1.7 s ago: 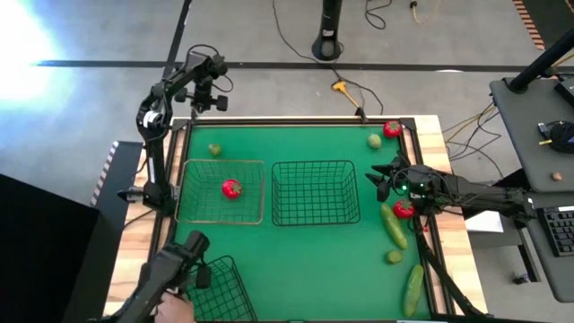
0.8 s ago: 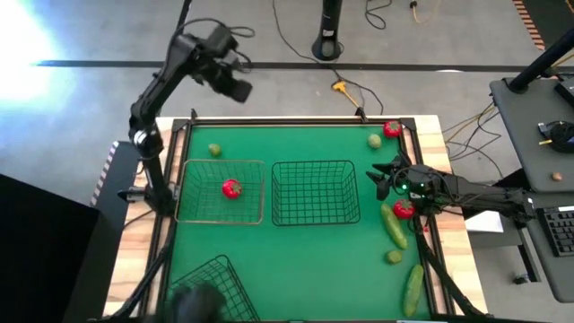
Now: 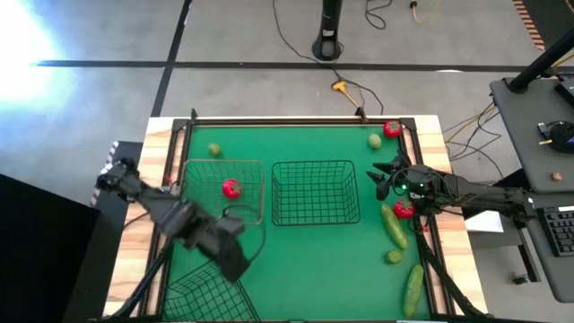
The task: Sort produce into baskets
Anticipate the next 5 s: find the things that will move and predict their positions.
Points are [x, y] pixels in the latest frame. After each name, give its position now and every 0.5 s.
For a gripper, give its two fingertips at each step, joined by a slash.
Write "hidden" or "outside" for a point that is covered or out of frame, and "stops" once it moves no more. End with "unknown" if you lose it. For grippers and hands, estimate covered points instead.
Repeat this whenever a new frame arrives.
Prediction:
black wire basket: [212, 304] [212, 304] [212, 304] [217, 292] [219, 277] [215, 272] [213, 272] [213, 272] [213, 272] [217, 267] [223, 259]
robot's left gripper: [233, 255]/[236, 259] [205, 275]/[218, 285] [207, 265]/[218, 276] [206, 245]/[218, 254] [195, 235]/[208, 241] [157, 246]/[172, 252] [231, 254]/[239, 268] [265, 228]/[269, 243] [238, 251]/[243, 267] [236, 245]/[241, 258] [242, 225]/[248, 238]
robot's right gripper: [367, 172]/[373, 165] [367, 172]/[373, 165] [367, 172]/[373, 166] [367, 172]/[373, 166] [365, 178]/[370, 172] [364, 180]/[370, 174] [364, 181]/[369, 175] [363, 181]/[368, 176] [363, 189]/[368, 183] stops

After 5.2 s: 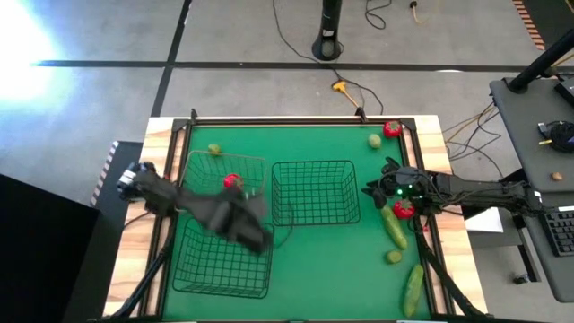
green lime: [214, 149] [214, 149] [214, 149] [214, 149] [216, 149] [218, 148] hidden hidden hidden [250, 252] [235, 269]
robot's left gripper: [251, 206]/[259, 220] [233, 128]/[246, 133] [208, 131]/[223, 133] [212, 147]/[226, 146] [211, 151]/[225, 148] [211, 150]/[224, 149] [211, 145]/[223, 146] [222, 142]/[230, 144] [261, 158]/[267, 165] [254, 248]/[256, 259] [232, 266]/[240, 273]
robot's right gripper: [362, 189]/[367, 184] [360, 188]/[364, 183] [357, 185]/[362, 179] [352, 177]/[356, 171] [351, 179]/[355, 173] [350, 182]/[354, 175] [350, 182]/[354, 175] [359, 169]/[365, 160] [356, 171]/[361, 162] [352, 177]/[356, 169] [340, 183]/[342, 174]

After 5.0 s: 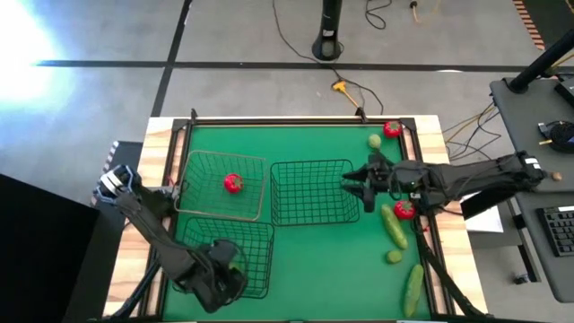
black wire basket: [314, 193] [314, 193] [314, 193] [314, 193] [314, 193] [314, 193] [314, 193] [314, 193] [314, 193] [308, 181] [309, 188]
green lime: [235, 269] [232, 267] [230, 265] [227, 263] stops
green cucumber: [393, 226] hidden hidden hidden [393, 226] [393, 224] [394, 214] [331, 194] [317, 197] [317, 190] [314, 189]
robot's left gripper: [232, 266]/[240, 273] [231, 261]/[241, 265] [219, 257]/[233, 265] [254, 264]/[265, 283] [280, 289]/[291, 309] [281, 293]/[292, 313] [283, 287]/[295, 306] [284, 275]/[297, 294] [272, 257]/[287, 273] [272, 248]/[284, 262] [271, 244]/[282, 258]
robot's right gripper: [340, 183]/[342, 174] [343, 213]/[343, 201] [370, 236]/[373, 227] [393, 241]/[401, 233] [388, 236]/[402, 223] [385, 237]/[395, 229] [385, 218]/[393, 212] [327, 202]/[332, 191] [314, 204]/[316, 194] [313, 200]/[318, 189] [308, 195]/[316, 187]

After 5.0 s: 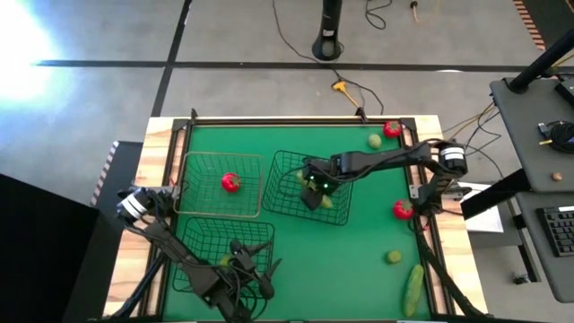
black wire basket: [224, 257] [227, 260] [231, 262] stops
green lime: [225, 262] [229, 264] [232, 267] stops
green cucumber: [413, 290] [413, 290] [413, 290] [413, 290] hidden hidden hidden [368, 267] [318, 198] [314, 191] [313, 196]
robot's left gripper: [271, 244]/[282, 258] [274, 248]/[285, 262] [279, 254]/[290, 271] [284, 256]/[295, 276] [286, 262]/[296, 282] [288, 266]/[297, 287] [288, 269]/[296, 289] [276, 263]/[281, 282] [280, 265]/[284, 283] [278, 263]/[279, 281] [284, 269]/[285, 288]
robot's right gripper: [308, 195]/[316, 187] [311, 192]/[324, 183] [325, 217]/[334, 205] [383, 289]/[396, 277] [396, 303]/[416, 293] [404, 309]/[423, 302] [404, 306]/[416, 302] [368, 286]/[374, 278] [320, 199]/[323, 189] stops

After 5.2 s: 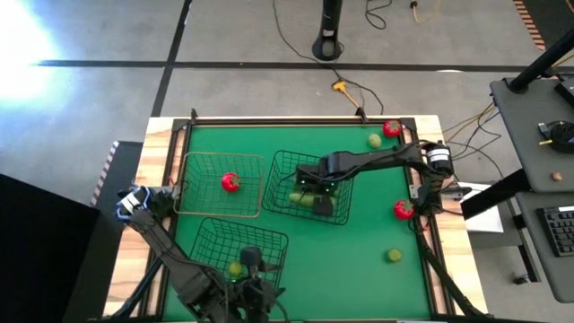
green lime: [394, 255] [394, 255] hidden hidden hidden hidden [346, 264] [345, 265] stops
robot's left gripper: [283, 268]/[286, 288] [284, 263]/[288, 283] [298, 267]/[303, 287] [302, 270]/[307, 290] [302, 269]/[307, 289] [303, 269]/[308, 288] [306, 263]/[312, 282] [316, 261]/[322, 280] [335, 276]/[340, 295] [341, 267]/[347, 284] [336, 265]/[342, 281]
robot's right gripper: [316, 199]/[318, 186] [345, 218]/[348, 200] [387, 263]/[390, 242] [405, 264]/[405, 248] [387, 273]/[387, 261] [360, 275]/[361, 264] [349, 272]/[350, 260] [352, 278]/[353, 262] [374, 281]/[375, 263] [372, 283]/[373, 266] [350, 263]/[354, 250]

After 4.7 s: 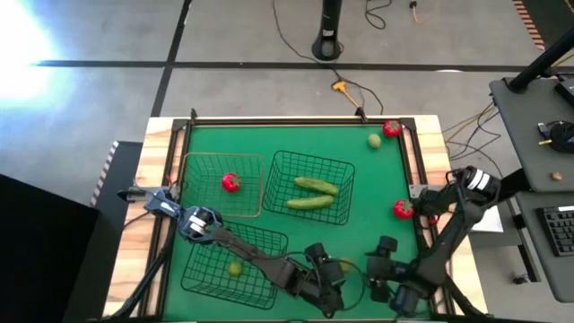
green lime: [235, 268] [235, 268] [235, 268] [235, 268] [235, 268] [235, 268] hidden hidden hidden [230, 284] [224, 285]
green lime: [344, 265] [340, 266] hidden hidden hidden [320, 274] [265, 256] hidden hidden hidden hidden
robot's left gripper: [340, 265]/[346, 281] [333, 264]/[338, 280] [328, 260]/[335, 278] [325, 264]/[332, 281] [332, 269]/[336, 280] [323, 273]/[327, 286] [264, 260]/[270, 272] [235, 256]/[242, 264] [239, 258]/[248, 264] [223, 246]/[239, 254] [193, 262]/[211, 270]
robot's right gripper: [362, 276]/[365, 259] [341, 269]/[344, 256] [335, 271]/[338, 257] [335, 271]/[338, 257] [336, 272]/[339, 258] [335, 264]/[339, 250] [336, 264]/[340, 250] [337, 266]/[340, 252] [337, 267]/[341, 253] [348, 260]/[350, 244] [354, 231]/[358, 215]

